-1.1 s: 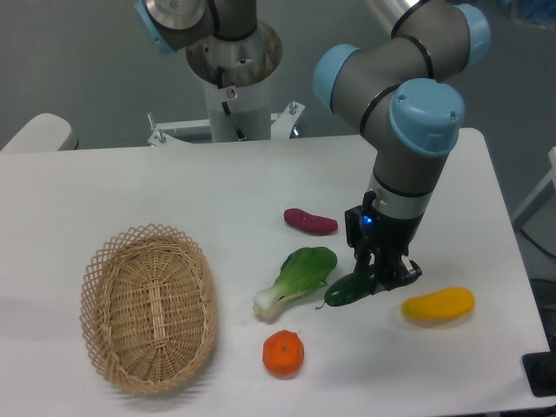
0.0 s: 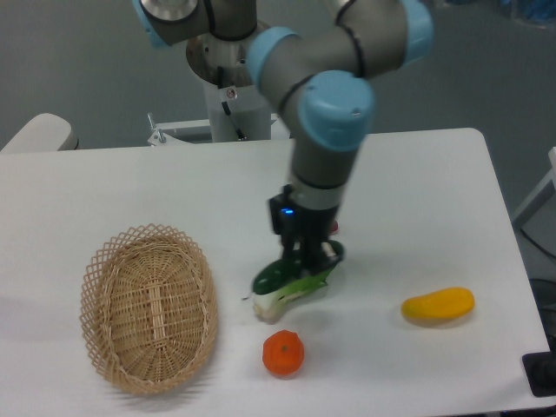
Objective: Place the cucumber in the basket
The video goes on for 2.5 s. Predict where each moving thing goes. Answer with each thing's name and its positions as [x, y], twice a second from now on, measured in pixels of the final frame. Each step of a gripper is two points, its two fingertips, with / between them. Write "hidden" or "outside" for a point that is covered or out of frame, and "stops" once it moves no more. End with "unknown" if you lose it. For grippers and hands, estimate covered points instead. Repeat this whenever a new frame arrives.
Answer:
dark green cucumber: [298, 268] [211, 268] [154, 275] [147, 294] [147, 307] [148, 313]
gripper: [302, 269]/[298, 265] [209, 270]/[204, 267] [153, 276]/[147, 273] [139, 302]/[134, 299] [148, 307]/[137, 301] [176, 325]/[133, 304]

